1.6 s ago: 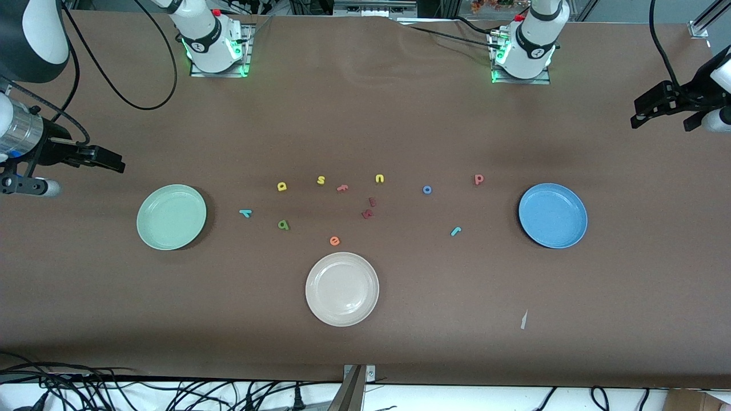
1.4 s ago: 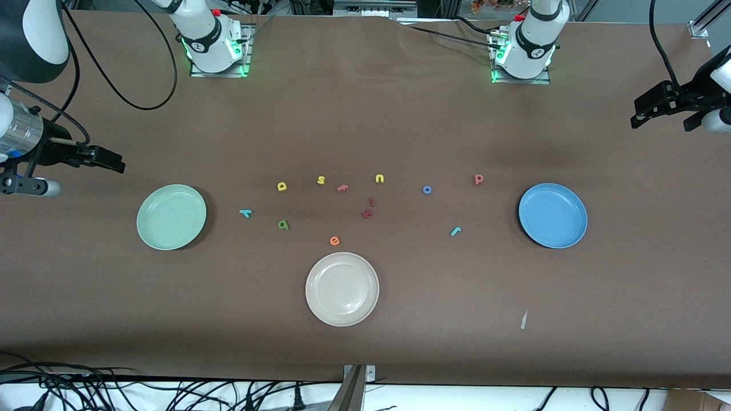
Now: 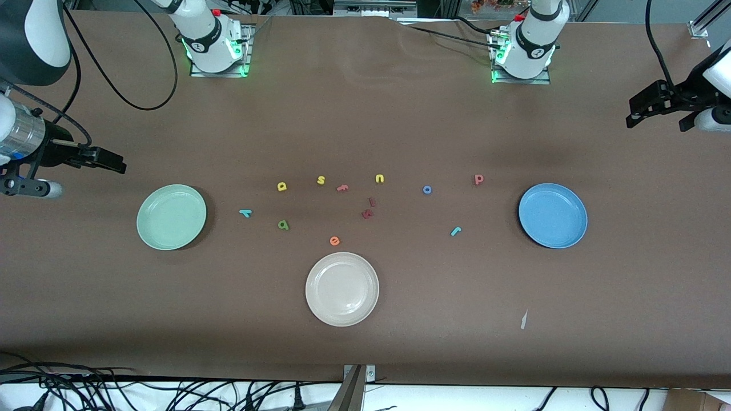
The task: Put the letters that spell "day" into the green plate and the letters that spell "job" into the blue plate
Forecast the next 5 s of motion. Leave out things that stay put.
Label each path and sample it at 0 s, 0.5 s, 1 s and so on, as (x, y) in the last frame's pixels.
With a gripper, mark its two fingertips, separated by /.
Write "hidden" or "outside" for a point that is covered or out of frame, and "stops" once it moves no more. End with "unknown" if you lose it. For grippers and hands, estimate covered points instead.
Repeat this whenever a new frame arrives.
robot's left gripper: (630, 123)/(678, 126) (629, 123)/(677, 126) (626, 121)/(675, 126) (600, 116)/(649, 123) (581, 137)/(625, 145) (553, 151)/(592, 160) (520, 176)/(554, 184) (494, 182)/(525, 189) (479, 181)/(507, 189) (472, 179)/(499, 187) (471, 176)/(498, 183)
robot's right gripper: (84, 164)/(123, 169) (86, 165)/(125, 170) (92, 166)/(132, 170) (92, 166)/(132, 170) (92, 167)/(132, 170) (91, 167)/(131, 171) (99, 167)/(140, 170) (95, 167)/(135, 170) (93, 167)/(134, 171) (93, 167)/(133, 171) (102, 178)/(141, 182)

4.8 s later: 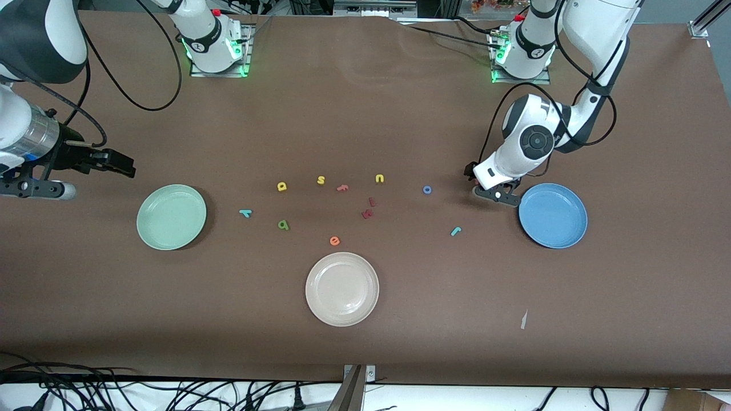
red letter b: hidden hidden hidden hidden hidden (533, 200) (544, 215) (544, 215) (544, 215) (544, 215) hidden
robot's left gripper: (471, 177)/(498, 185) (470, 174)/(497, 182) (472, 175)/(488, 180) (476, 179)/(484, 181) (505, 185)/(514, 188) (525, 184)/(542, 190) (519, 188)/(538, 195) (468, 207)/(487, 214) (447, 219)/(465, 226) (443, 223)/(461, 230) (449, 227)/(457, 230)
robot's right gripper: (92, 170)/(132, 174) (123, 196)/(159, 199) (156, 204)/(190, 208) (201, 203)/(232, 207) (222, 201)/(251, 204) (231, 199)/(260, 197) (230, 205)/(257, 196) (229, 210)/(253, 199) (234, 214)/(253, 204) (238, 215)/(251, 207) (243, 213)/(248, 210)

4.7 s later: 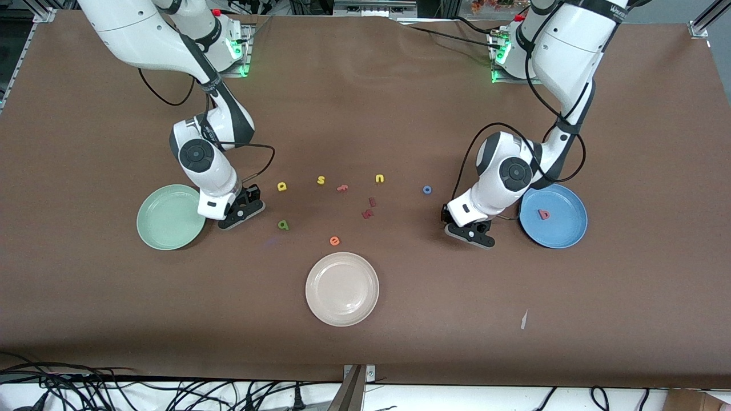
robot's left gripper: (445, 224)/(461, 230) (450, 227)/(456, 229) (476, 231)/(479, 232) (544, 207)/(548, 208) (521, 200)/(540, 209) (448, 189)/(467, 198) (417, 180)/(436, 188) (416, 184)/(434, 191) (421, 187)/(429, 191) (477, 210)/(487, 213) (541, 210)/(552, 215)
robot's right gripper: (240, 214)/(251, 208) (244, 213)/(248, 211) (233, 215)/(237, 213) (179, 211)/(184, 209) (164, 207)/(178, 203) (177, 204)/(207, 200) (227, 196)/(256, 197) (258, 190)/(286, 192) (266, 188)/(291, 189) (271, 191)/(285, 191) (274, 191)/(283, 191)

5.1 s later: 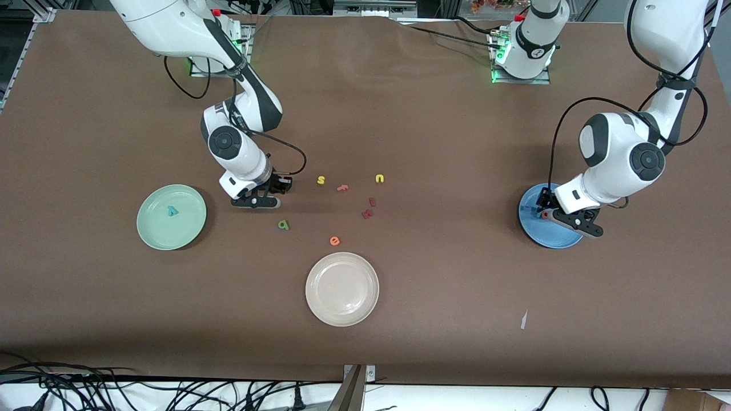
green letter a: (283, 225) (283, 225) (283, 225) (283, 225) (283, 225) (283, 225) (283, 225) (283, 225) (283, 225) (279, 228) (264, 232)
robot's left gripper: (540, 209)/(555, 216) (548, 201)/(578, 214) (582, 163)/(620, 177) (621, 128)/(668, 138) (629, 127)/(677, 133) (637, 127)/(687, 133) stops
robot's right gripper: (274, 191)/(283, 191) (275, 191)/(283, 191) (250, 195)/(259, 195) (189, 205)/(198, 204) (166, 206)/(190, 205) (202, 205)/(234, 208) (249, 212)/(279, 214) (270, 222)/(298, 222) (274, 224)/(294, 224) (280, 225)/(290, 225) (260, 229)/(269, 228)

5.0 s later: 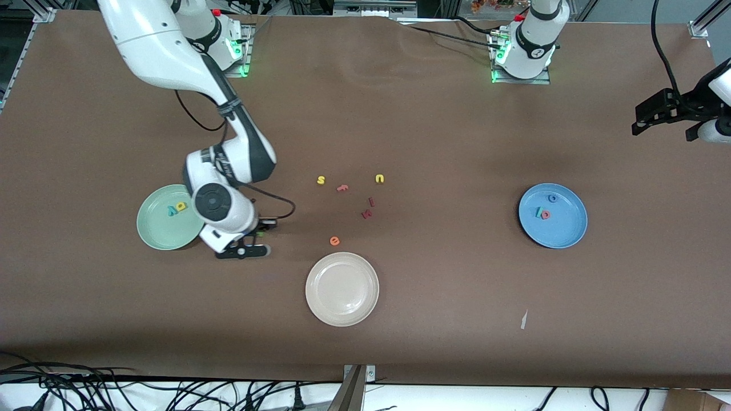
green letter a: (259, 233) (202, 231) (187, 226) stops
robot's right gripper: (253, 229)/(262, 228) (195, 228)/(205, 226) (169, 220)/(189, 218) (165, 212)/(198, 208) (165, 200)/(202, 195) (110, 178)/(151, 175) (94, 159)/(136, 164) (96, 153)/(138, 157) (98, 145)/(140, 149) stops

